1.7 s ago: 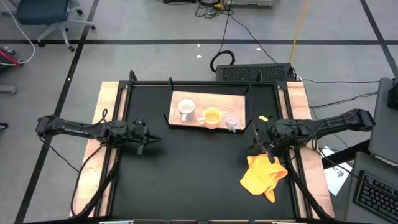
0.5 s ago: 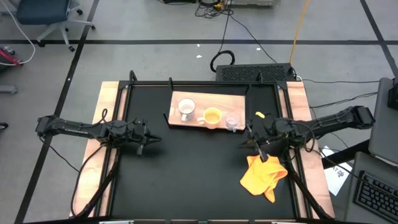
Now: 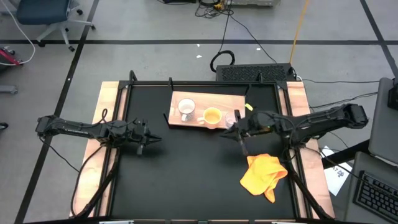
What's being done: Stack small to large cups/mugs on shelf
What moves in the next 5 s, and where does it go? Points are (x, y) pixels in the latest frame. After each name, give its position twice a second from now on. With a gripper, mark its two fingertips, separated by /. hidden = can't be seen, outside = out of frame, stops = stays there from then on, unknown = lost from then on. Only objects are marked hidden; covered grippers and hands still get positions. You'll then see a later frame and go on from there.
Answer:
right gripper: (220, 136)/(219, 135) (219, 127)/(218, 123) (218, 118)/(216, 111) (217, 111)/(215, 101) (218, 113)/(219, 103) (215, 114)/(218, 105) (215, 116)/(217, 108) (214, 116)/(216, 110) (214, 114)/(215, 112) (216, 112)/(216, 110) (216, 111)/(217, 109)

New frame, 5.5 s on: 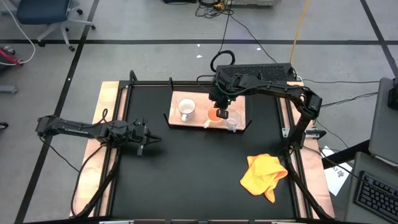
right gripper: (216, 111)/(217, 109) (212, 112)/(213, 110) (211, 112)/(211, 110) (211, 113)/(210, 110) (211, 113)/(210, 111) (210, 111)/(209, 108) stops

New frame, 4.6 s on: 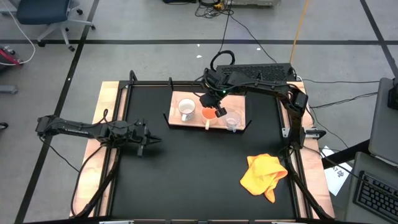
right gripper: (208, 110)/(207, 108) (208, 111)/(206, 108) (208, 111)/(207, 108) (210, 111)/(207, 107) (211, 112)/(205, 106) (211, 111)/(205, 104) (213, 111)/(207, 102) (221, 118)/(220, 113) (234, 124)/(233, 121) (245, 128)/(245, 127) (250, 132)/(250, 131)

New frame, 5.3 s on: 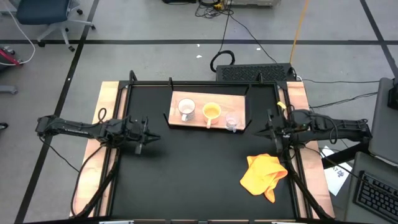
right gripper: (254, 134)/(254, 133) (251, 139)/(251, 138) (250, 141)/(250, 139) stops

